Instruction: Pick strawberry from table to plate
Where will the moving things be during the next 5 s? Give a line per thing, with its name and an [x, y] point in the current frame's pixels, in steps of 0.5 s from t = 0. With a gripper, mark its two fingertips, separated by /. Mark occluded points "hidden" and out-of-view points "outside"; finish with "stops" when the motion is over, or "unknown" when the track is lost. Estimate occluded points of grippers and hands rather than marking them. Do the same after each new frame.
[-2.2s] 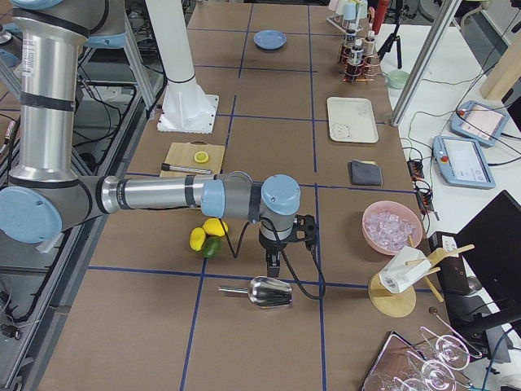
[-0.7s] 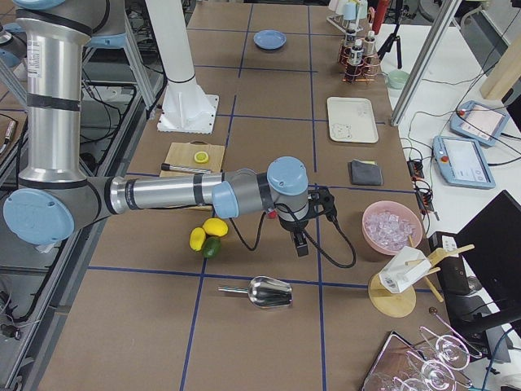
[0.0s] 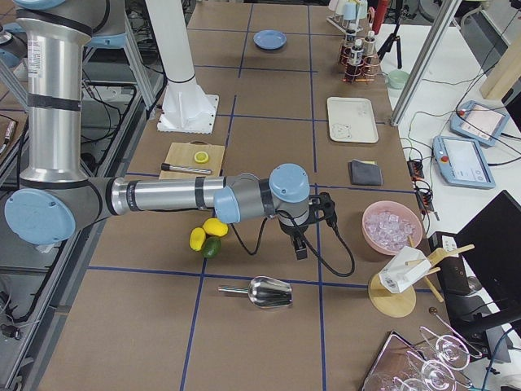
blue plate: [269, 39] [269, 39] [269, 39] [269, 39] [269, 41] [269, 43] [270, 45] [284, 55] [281, 95] [277, 108] [274, 113]
robot's left gripper: outside [296, 5]/[288, 10] [287, 14]/[281, 19] [283, 26]/[280, 30] [280, 30]/[277, 34] [278, 33]/[277, 35] [278, 35]/[278, 36] [290, 42]/[290, 43] [286, 83]/[286, 84] [281, 99]/[281, 99] [280, 101]/[279, 102]

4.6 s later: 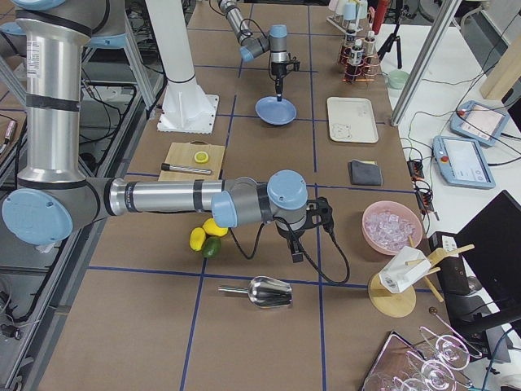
robot's left gripper: [281, 100]/[281, 100] [280, 101]/[279, 102] [280, 100]/[279, 102] [297, 74]/[292, 79] [318, 24]/[310, 32] outside outside stops
robot's right gripper: [290, 228]/[296, 255] [290, 228]/[296, 256] [291, 227]/[298, 254] [301, 215]/[311, 242] [302, 203]/[314, 228] [297, 196]/[309, 220] [291, 180]/[299, 203] [276, 184]/[280, 205] [269, 199]/[272, 219] [272, 203]/[275, 221] [273, 206]/[276, 221]

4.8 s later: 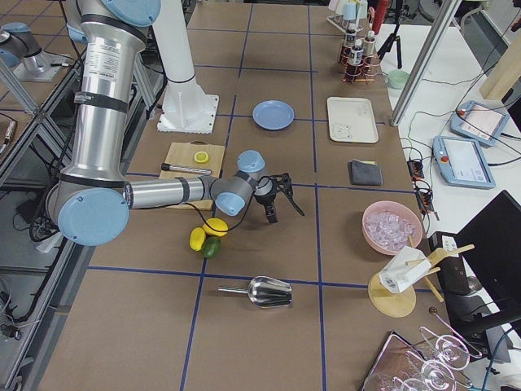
robot's right gripper: [272, 204]/[276, 222] [273, 208]/[276, 222] [274, 210]/[276, 220] [278, 203]/[280, 210] [287, 169]/[288, 175] [283, 131]/[283, 136] [278, 113]/[277, 117] [274, 113]/[273, 117] [274, 114]/[273, 119] [278, 102]/[276, 113] [299, 104]/[301, 118]

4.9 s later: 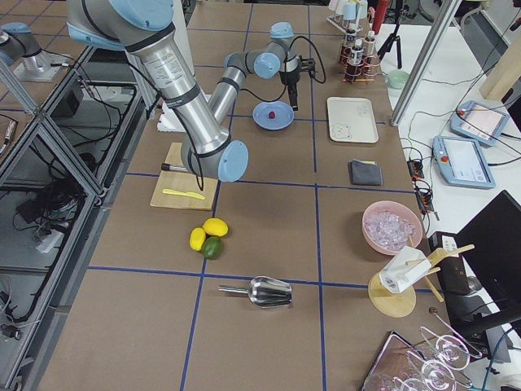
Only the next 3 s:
robot's right gripper: [295, 99]/[296, 112] [311, 166]/[319, 184] [285, 243]/[287, 268] [271, 245]/[273, 273] [271, 242]/[273, 270] stops

